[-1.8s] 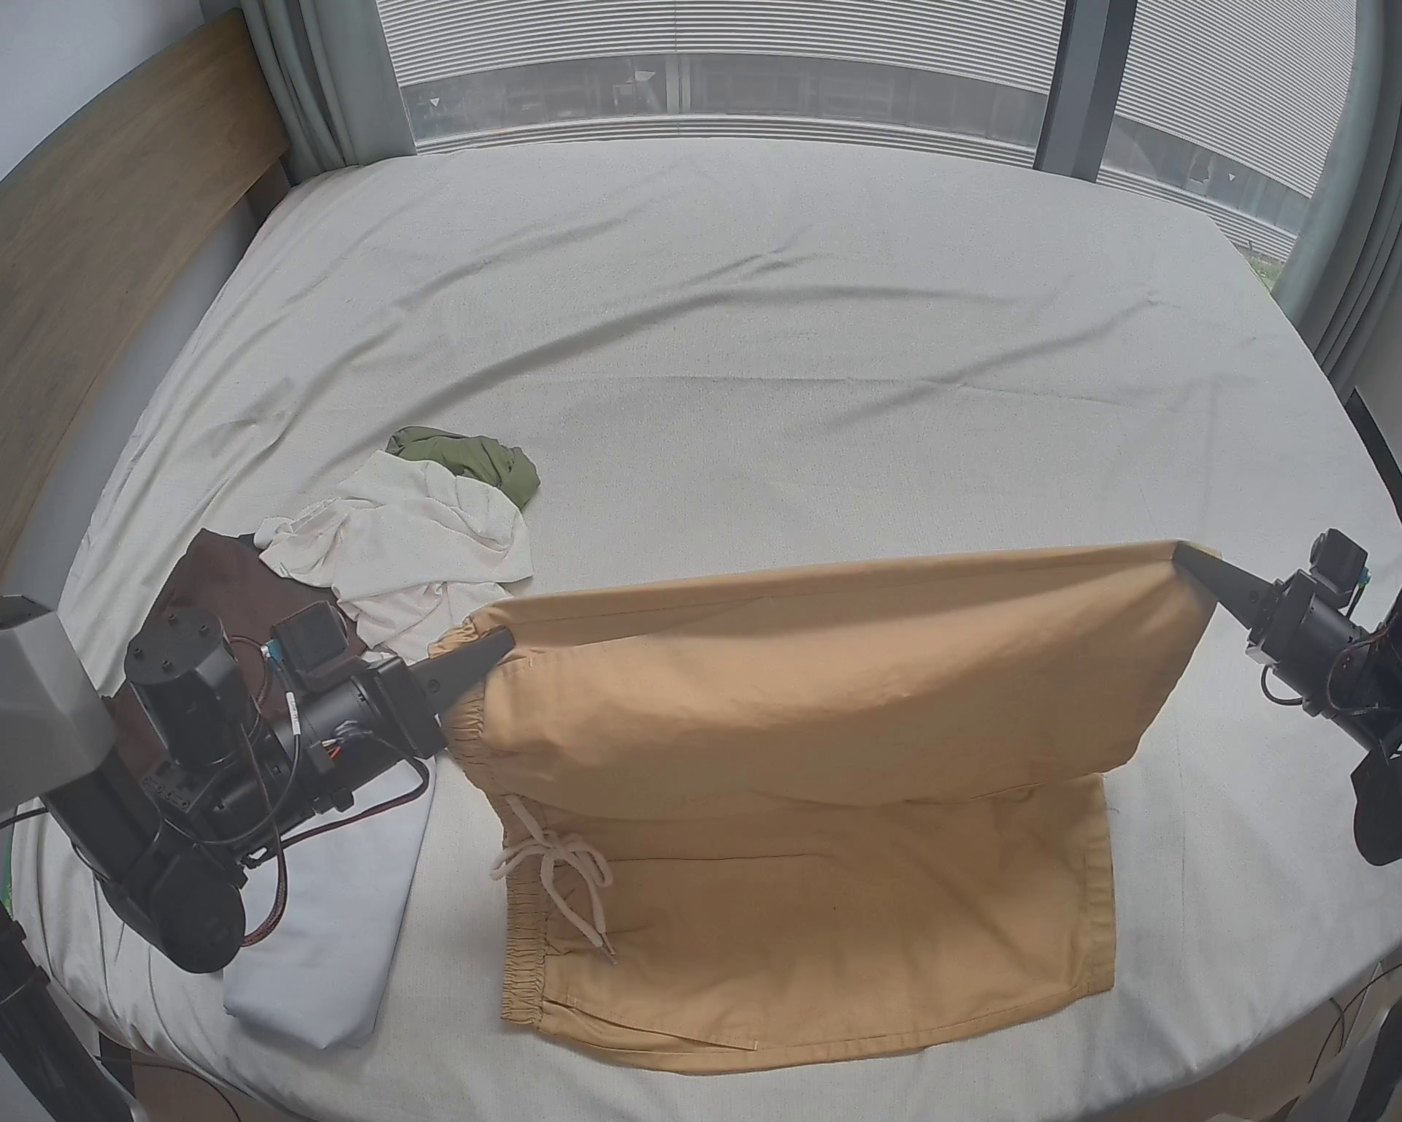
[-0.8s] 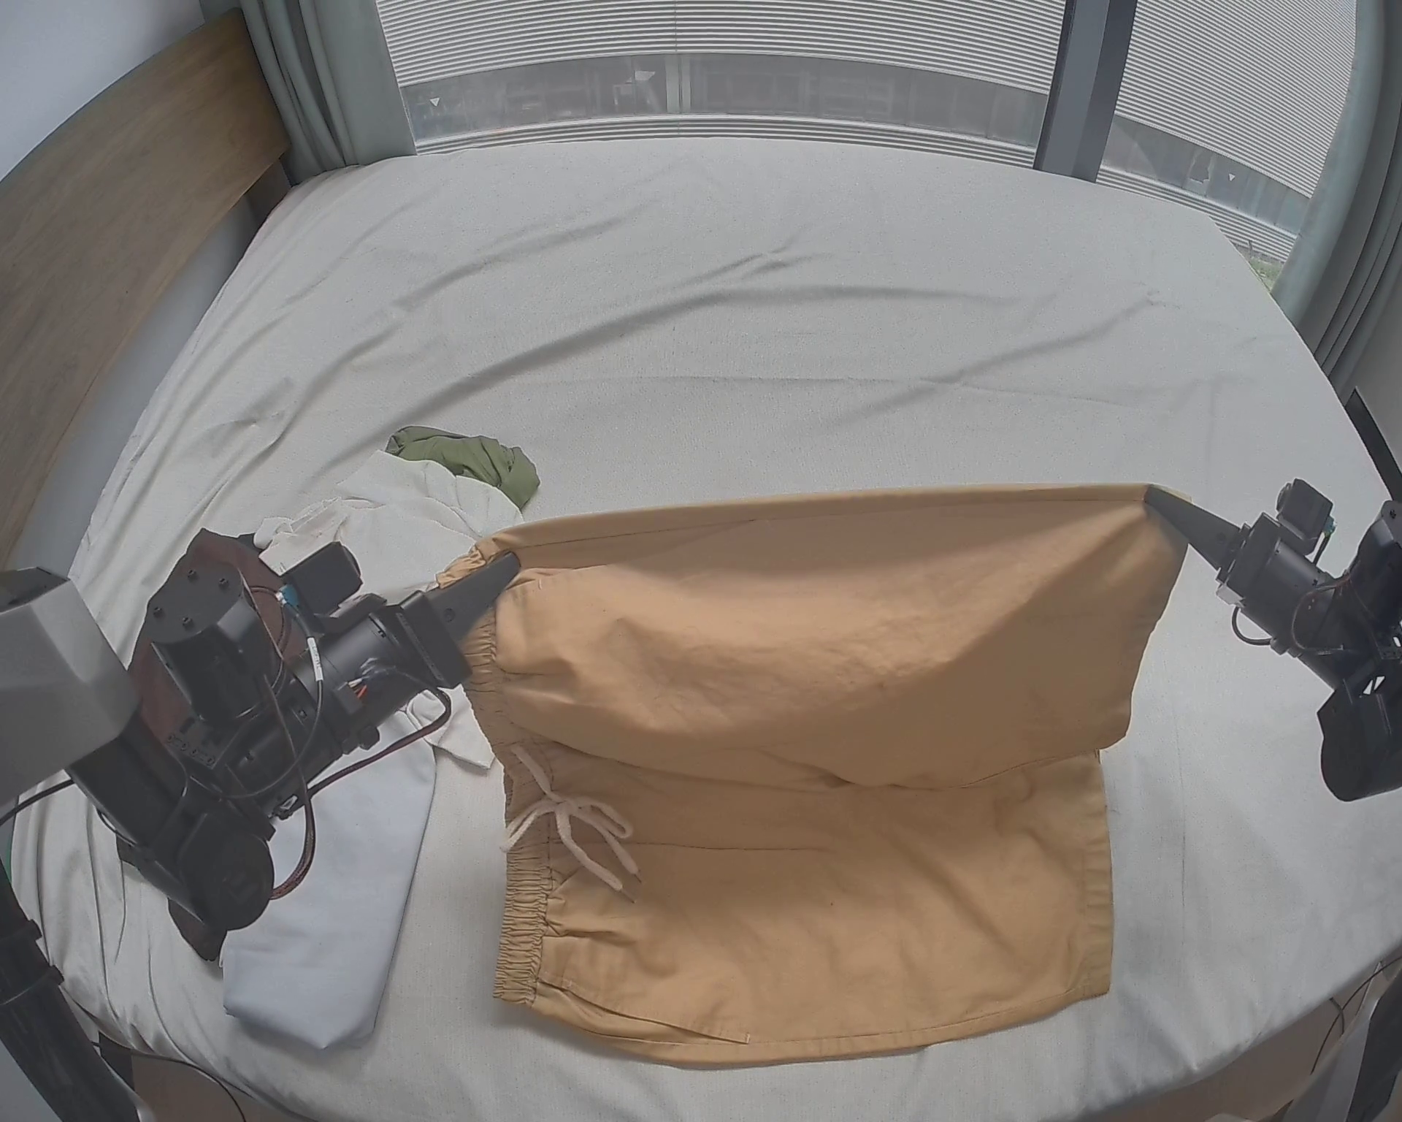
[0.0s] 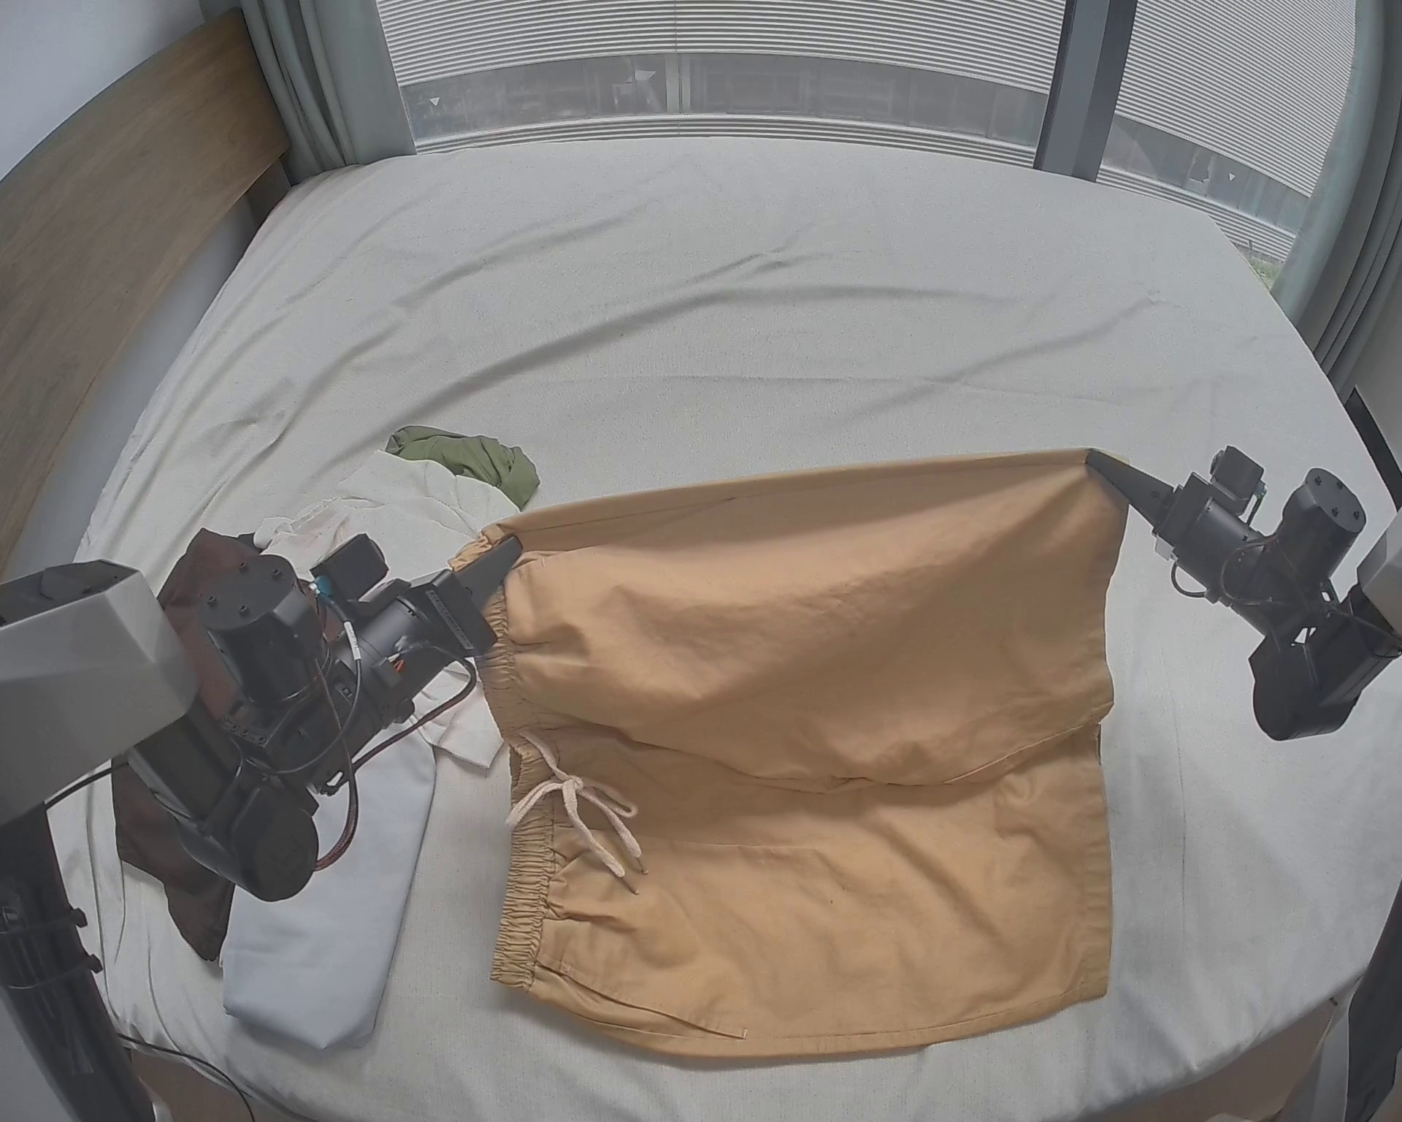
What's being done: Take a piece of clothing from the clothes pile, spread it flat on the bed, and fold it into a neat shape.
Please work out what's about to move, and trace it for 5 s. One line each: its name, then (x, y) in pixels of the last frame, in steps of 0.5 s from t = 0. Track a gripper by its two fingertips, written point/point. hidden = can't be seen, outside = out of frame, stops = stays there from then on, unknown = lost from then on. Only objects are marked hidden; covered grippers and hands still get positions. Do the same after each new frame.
tan drawstring shorts: (810, 754) (808, 754) (795, 775) (791, 786) stops
robot's left gripper: (506, 545)/(510, 543) (504, 552)/(508, 551) (489, 561)/(544, 535) (486, 617)/(558, 586) (438, 676)/(509, 650) (430, 784)/(501, 808) (454, 869)/(519, 892) (468, 910)/(532, 927) (480, 953)/(545, 966) (493, 977)/(555, 989) (517, 980)/(522, 981)
robot's right gripper: (1095, 448)/(1095, 450) (1075, 443)/(1076, 444) (1069, 441)/(1080, 465) (1097, 503)/(1111, 528) (1121, 565)/(1139, 588) (1136, 603)/(1159, 616) (1125, 625)/(1151, 637) (1122, 624)/(1148, 636) (1122, 619)/(1148, 632) (1123, 618)/(1149, 630) (1126, 642)/(1154, 651)

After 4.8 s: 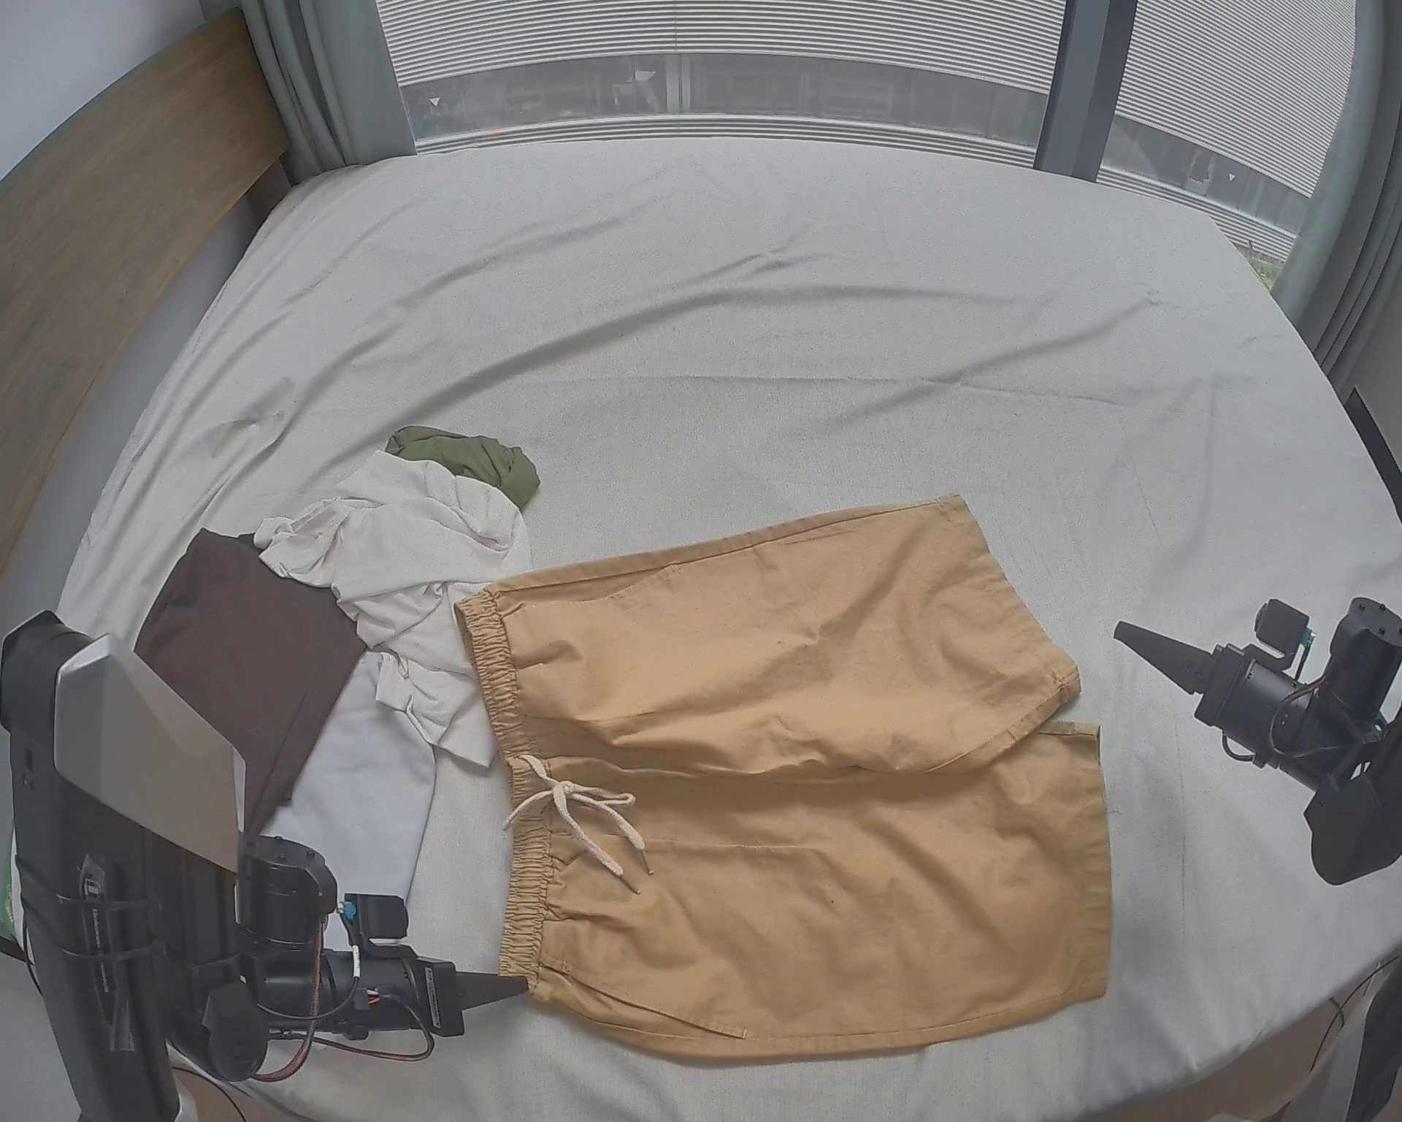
robot's left gripper: (518, 983)/(523, 984) (517, 975)/(522, 976) (491, 957)/(558, 972) (523, 965)/(528, 966) stops
robot's right gripper: (1124, 625)/(1151, 637) (1118, 663)/(1149, 668) (1117, 664)/(1147, 669) (1119, 672)/(1150, 678) (1098, 784)/(1142, 765) (1081, 908)/(1128, 881) (1070, 968)/(1116, 942) (1057, 990)/(1103, 966) (1071, 991)/(1083, 985) (1076, 990)/(1079, 988) (1053, 995)/(1099, 973)

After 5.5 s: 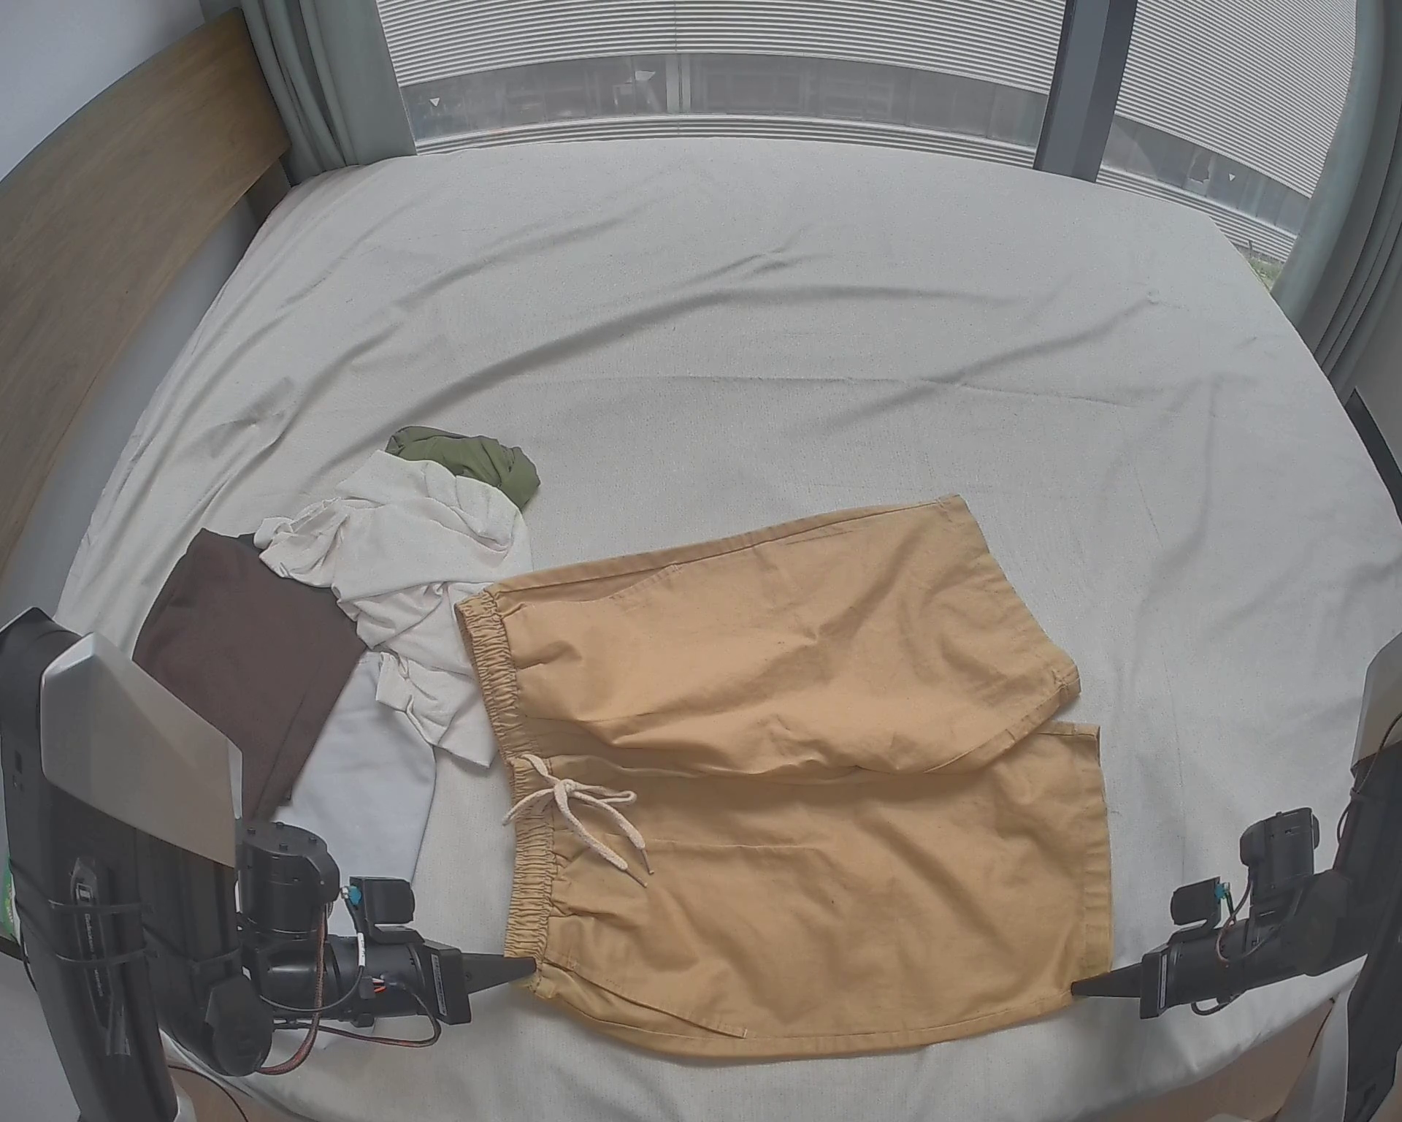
tan drawstring shorts: (791, 789) (793, 791) (795, 795) (793, 790) (792, 785) (792, 766) (794, 738) (798, 711) (802, 692) (805, 680) (806, 672)
robot's left gripper: (527, 964)/(531, 965) (524, 974)/(529, 975) (518, 996)/(522, 997) (498, 1003)/(502, 1005) (499, 933)/(503, 935) (511, 922)/(515, 924) (494, 838)/(498, 839) (489, 806)/(493, 806) (489, 779)/(492, 779) (481, 744)/(485, 743) (474, 717)/(477, 715)
robot's right gripper: (1076, 984)/(1079, 983) (1074, 988)/(1077, 987) (1077, 998)/(1080, 996) (1082, 999)/(1085, 997) (1091, 928)/(1093, 925) (1099, 826)/(1101, 824) (1113, 714)/(1115, 713) (1096, 681)/(1098, 681) (1099, 632)/(1101, 632) (1101, 588)/(1102, 589) (1093, 535)/(1095, 536)

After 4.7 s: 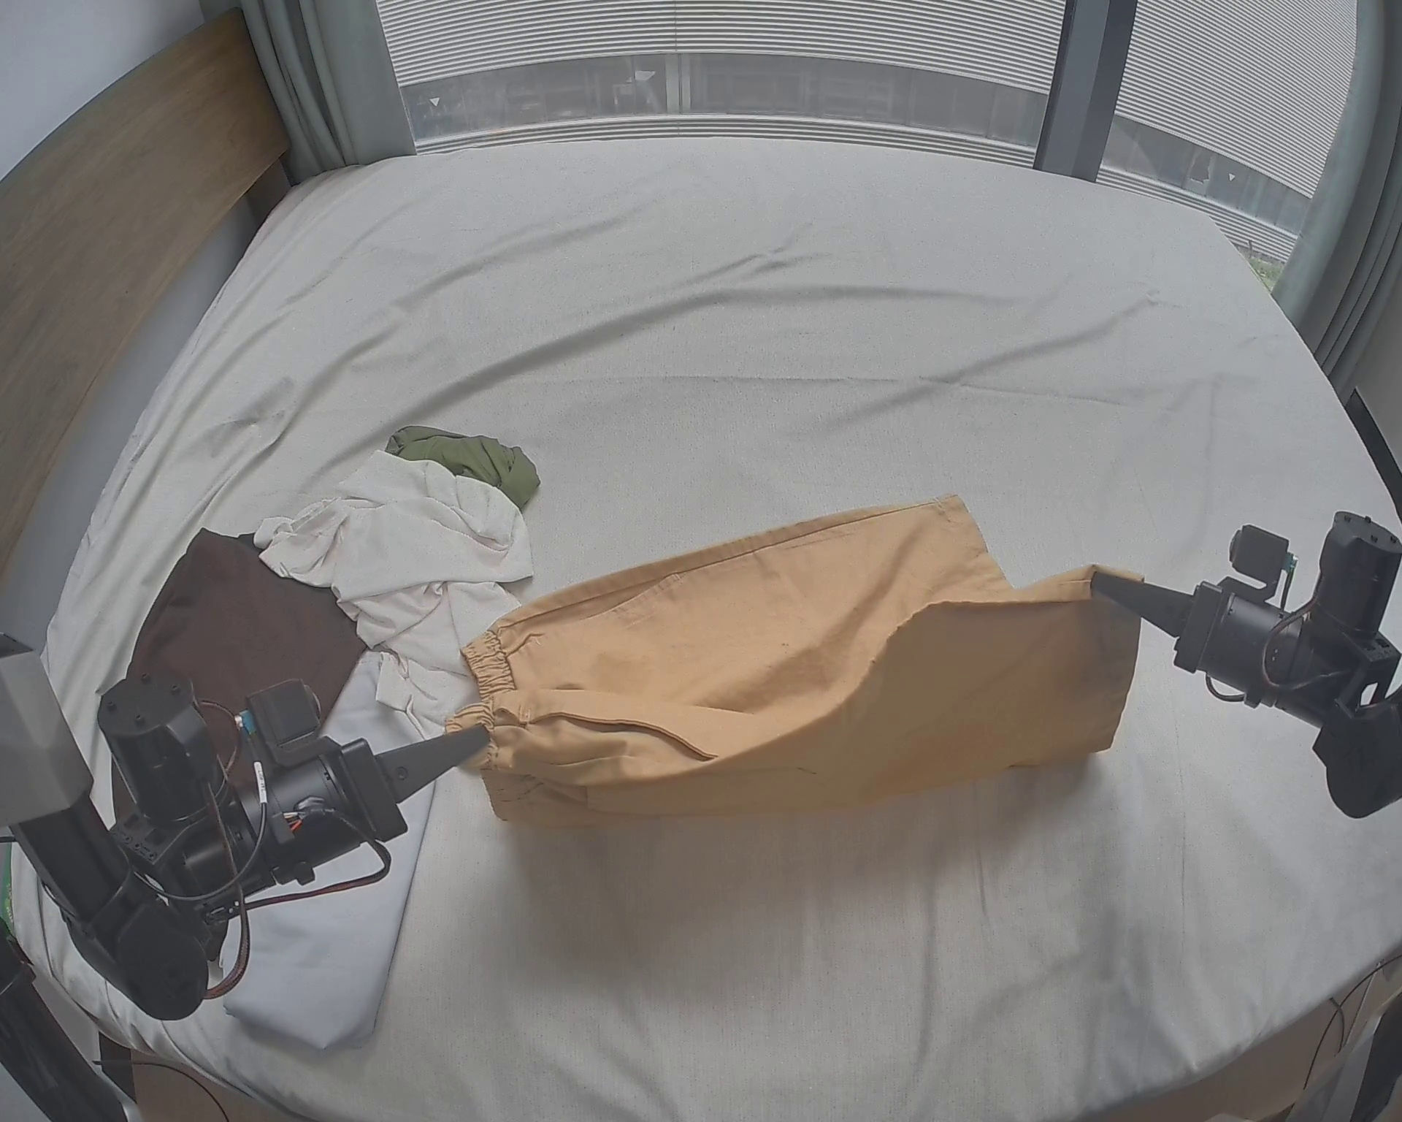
tan drawstring shorts: (806, 675) (805, 668) (800, 657) (795, 651) (792, 653) (789, 655) (775, 671) stops
robot's left gripper: (478, 731)/(481, 730) (473, 711)/(477, 710) (467, 701)/(470, 699) (460, 679)/(464, 676) (471, 678)/(475, 676) (460, 676)/(479, 663) (429, 664)/(484, 619) (458, 681)/(511, 641) (474, 712)/(533, 689) (482, 734)/(547, 722) (480, 739)/(546, 727)
robot's right gripper: (1098, 568)/(1099, 568) (1086, 513)/(1087, 513) (1059, 481)/(1061, 481) (1025, 464)/(1027, 465) (996, 468)/(998, 469) (984, 468)/(988, 469) (959, 448)/(1008, 465) (1023, 529)/(1065, 549) (1092, 580)/(1112, 595) (1071, 649)/(1094, 669) (1059, 680)/(1085, 701)

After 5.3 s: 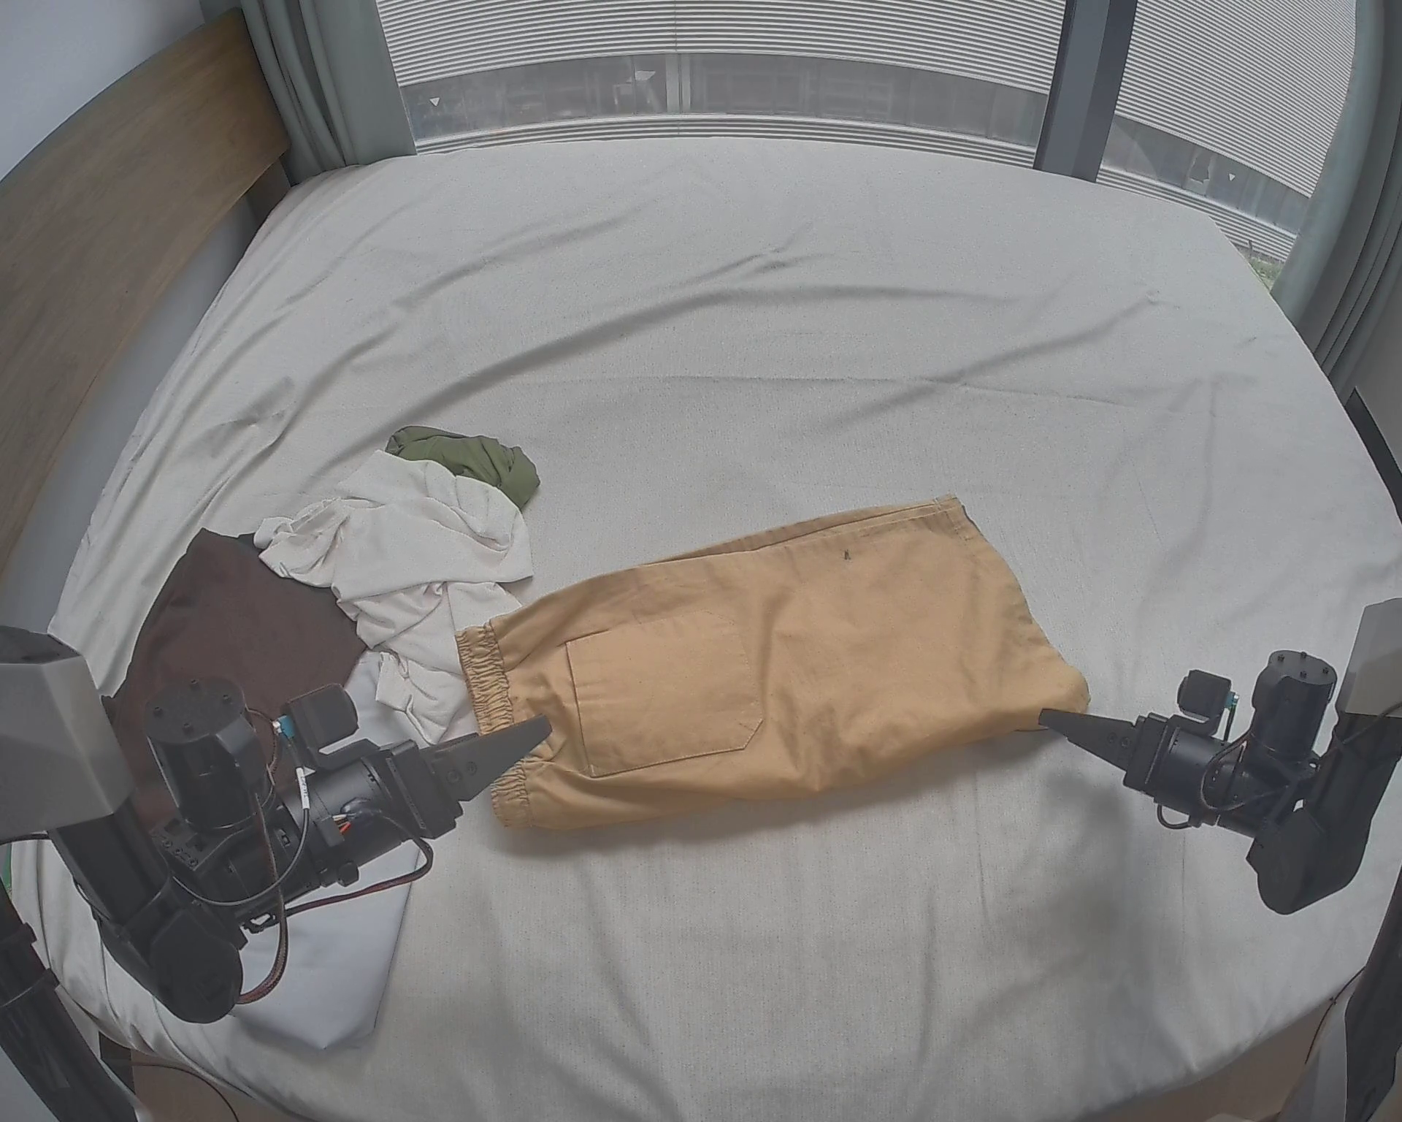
tan drawstring shorts: (775, 671) (775, 671) (775, 671) (775, 671) (774, 671) (777, 677) (793, 699) (823, 739) (860, 791) (883, 824) (887, 831)
robot's left gripper: (478, 737)/(544, 724) (472, 732)/(538, 718) (468, 723)/(533, 709) (466, 715)/(530, 701) (466, 715)/(531, 700) (467, 713)/(531, 698) (468, 711)/(531, 695) (460, 709)/(522, 691) (460, 708)/(522, 691) (460, 706)/(521, 686) (457, 696)/(513, 671)
robot's right gripper: (1044, 714)/(1074, 731) (1025, 712)/(1060, 731) (989, 679)/(1027, 700) (932, 661)/(977, 681) (921, 666)/(960, 682) (947, 688)/(950, 689) (972, 720)/(976, 720) (1002, 795)/(1007, 794) (1044, 863)/(1049, 862) (1069, 886)/(1074, 886) (1048, 880)/(1118, 874)

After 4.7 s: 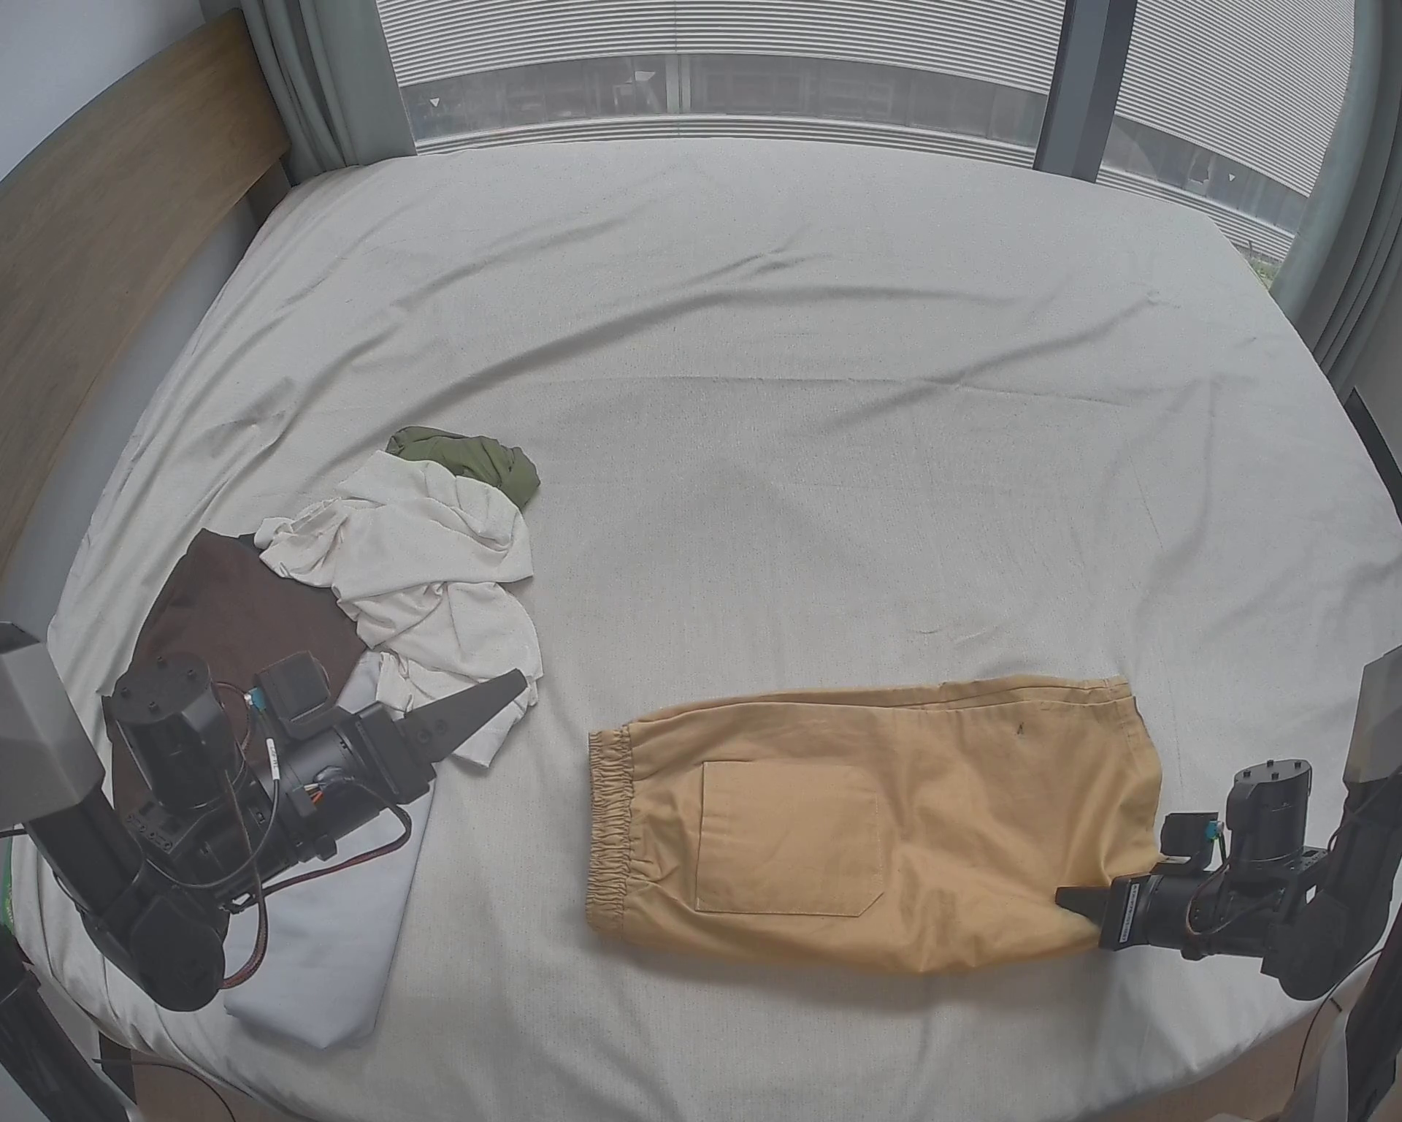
robot's left gripper: (459, 701)/(517, 678) (458, 695)/(514, 671) (461, 700)/(518, 676) (467, 705)/(526, 683) (468, 715)/(527, 695) (487, 743)/(548, 726) (518, 802)/(592, 806) (539, 852)/(614, 853) (568, 876)/(641, 867) (603, 884)/(675, 869) (598, 889)/(673, 872)
robot's right gripper: (1057, 889)/(1077, 886) (1094, 845)/(1161, 849) (1182, 748)/(1240, 765) (1190, 644)/(1244, 668) (1139, 575)/(1192, 603) (1121, 574)/(1174, 600) (1108, 587)/(1162, 610) stops

